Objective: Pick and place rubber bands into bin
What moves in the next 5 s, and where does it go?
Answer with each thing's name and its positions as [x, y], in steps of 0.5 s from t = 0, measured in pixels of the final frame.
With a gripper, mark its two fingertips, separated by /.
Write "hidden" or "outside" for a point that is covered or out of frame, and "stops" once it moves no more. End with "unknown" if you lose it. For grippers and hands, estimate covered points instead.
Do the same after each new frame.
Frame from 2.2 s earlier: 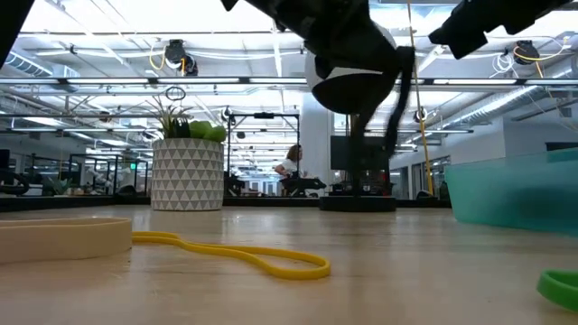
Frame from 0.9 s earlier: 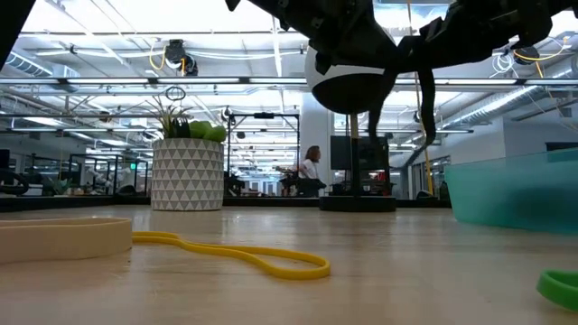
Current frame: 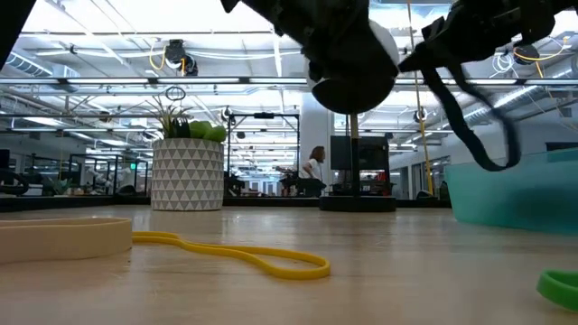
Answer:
black rubber band: [470, 110] [500, 111] [531, 112] [555, 113] hidden hidden hidden hidden hidden hidden hidden
robot's left gripper: [387, 83]/[395, 73] [307, 149]/[315, 143] [289, 157]/[296, 152] [288, 157]/[294, 152] [288, 157]/[294, 152] [283, 159]/[290, 154] [283, 159]/[289, 154] [276, 160]/[278, 156] [254, 153]/[235, 139] [240, 155]/[207, 144] [207, 243]/[160, 250]
robot's right gripper: [399, 75]/[399, 75] [427, 16]/[427, 16] [473, 26]/[473, 26] [544, 125]/[544, 125] [563, 196]/[563, 196] [572, 197]/[571, 197] [575, 197]/[570, 198] [566, 178]/[549, 178] [550, 159]/[533, 162] [534, 152]/[518, 156] [528, 148]/[513, 154]

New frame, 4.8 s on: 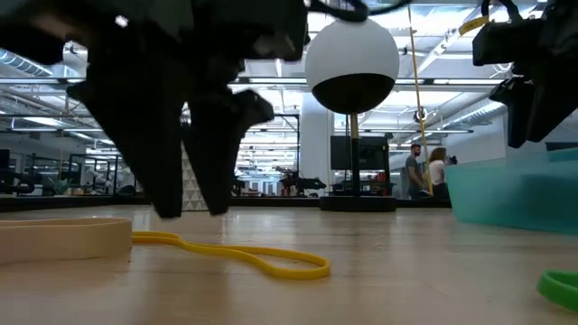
yellow rubber band: [226, 253] [226, 253] [226, 253] [225, 252] [238, 208] [349, 91] [367, 82] [366, 87] [366, 86] [383, 75] [451, 48]
robot's left gripper: [218, 214]/[172, 217] [208, 249]/[175, 258] [183, 258]/[171, 262] [189, 257]/[189, 257] [229, 162]/[229, 162] [355, 60]/[355, 60] [370, 56]/[370, 56] [371, 54]/[371, 54] [369, 56]/[370, 55] [354, 69]/[359, 68] [293, 127]/[295, 124]
robot's right gripper: [530, 149]/[514, 155] [526, 146]/[511, 153] [522, 143]/[507, 151] [521, 143]/[507, 150] [505, 117]/[490, 129] [445, 20]/[422, 38] [392, 59]/[376, 60] [372, 71]/[364, 69] [370, 74]/[370, 74] [371, 72]/[370, 72] [437, 35]/[437, 35]

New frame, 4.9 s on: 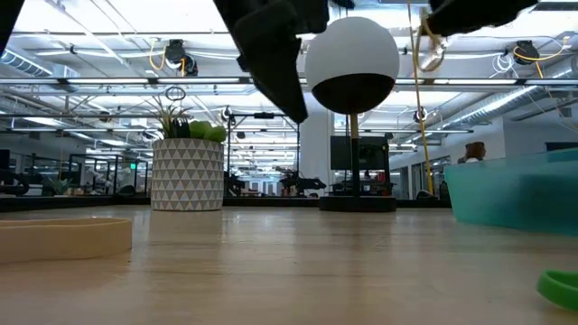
yellow rubber band: [429, 42] [540, 70] hidden hidden hidden hidden hidden hidden hidden hidden hidden
robot's left gripper: [302, 122]/[305, 118] [286, 134]/[290, 130] [292, 132]/[298, 127] [302, 127]/[309, 120] [303, 125]/[308, 118] [295, 129]/[300, 123] [287, 130]/[290, 124] [287, 129]/[290, 123] [285, 130]/[288, 124] [268, 136]/[269, 132] [264, 137]/[266, 133]
robot's right gripper: [420, 38]/[420, 38] [518, 62]/[518, 62] outside outside outside [545, 134]/[531, 136] outside/[477, 20] outside outside/[463, 6] [569, 16]/[480, 48] [566, 196]/[460, 194]

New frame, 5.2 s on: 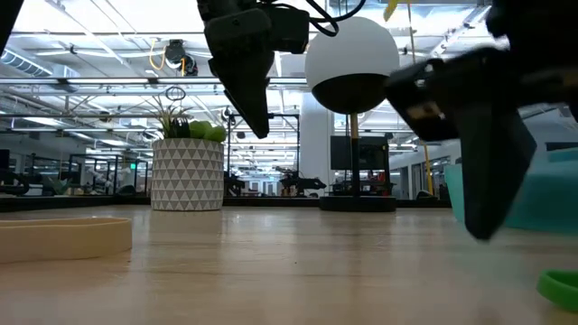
green rubber band: [564, 290] [566, 290] [568, 290] [570, 291] [565, 189] [561, 88] [570, 123] hidden hidden hidden hidden
robot's left gripper: [264, 137]/[266, 133] [264, 137]/[266, 133] [264, 137]/[266, 133] [265, 137]/[266, 133] [264, 138]/[266, 133] [264, 138]/[266, 133] [264, 138]/[266, 133] [264, 138]/[266, 133] [264, 138]/[266, 133] [255, 140]/[255, 136] [156, 129]/[130, 118]
robot's right gripper: [576, 281]/[465, 256] outside/[474, 290] outside/[502, 301] outside [510, 1]/[510, 1] [550, 51]/[550, 52] outside outside outside outside/[563, 150] [541, 103]/[522, 115]

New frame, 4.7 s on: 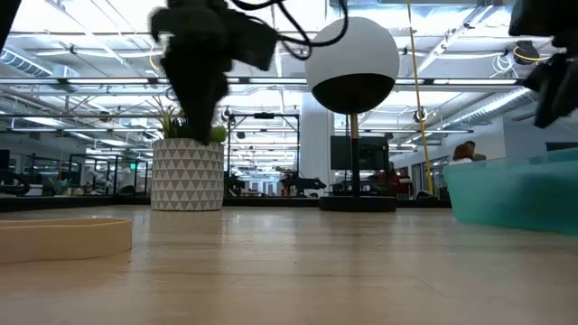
wide beige rubber band: [61, 239] [61, 239] [61, 239] [61, 239] [61, 240] [95, 200] [356, 105] [388, 74] [392, 67] [403, 66] [459, 53]
robot's left gripper: [205, 145]/[198, 140] [139, 118]/[117, 104] [103, 144]/[67, 127] [75, 235]/[33, 241] [62, 245]/[52, 247] [116, 189]/[115, 188] [345, 40]/[345, 40] outside outside outside [365, 40]/[377, 24]
robot's right gripper: [557, 124]/[541, 134] [532, 97]/[513, 109] [516, 74]/[497, 89] [516, 74]/[497, 88] [516, 74]/[497, 88] [508, 42]/[489, 64] outside outside/[430, 8] outside/[405, 6] outside outside

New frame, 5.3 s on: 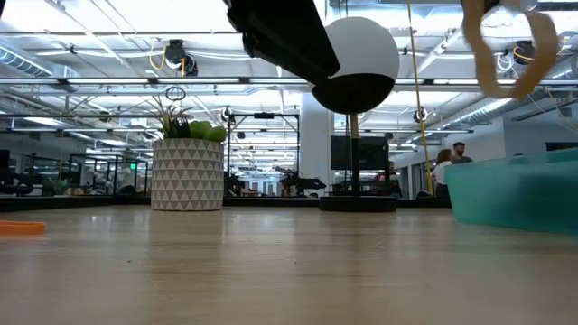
wide beige rubber band: [510, 41] [542, 112] [535, 145] [528, 179] [527, 179] [526, 180] [525, 179] [524, 177] [524, 176] stops
orange rubber band: [20, 227] [20, 227] [20, 227] [20, 227] [20, 227] [20, 227] [20, 227] [19, 228] [16, 227] [18, 225] [36, 218]
robot's left gripper: [326, 80]/[336, 69] [324, 85]/[334, 75] [325, 86]/[334, 76] [280, 111]/[275, 94] [246, 123]/[236, 108] [191, 141]/[177, 133] [80, 161]/[45, 163] [19, 241]/outside [32, 246]/outside [34, 248]/[24, 251] [25, 234]/[23, 234]
robot's right gripper: outside [525, 57]/[525, 58] outside outside outside outside outside/[565, 167] [573, 152]/[558, 162] [571, 146]/[555, 158] [570, 144]/[554, 156] [570, 138]/[553, 151]

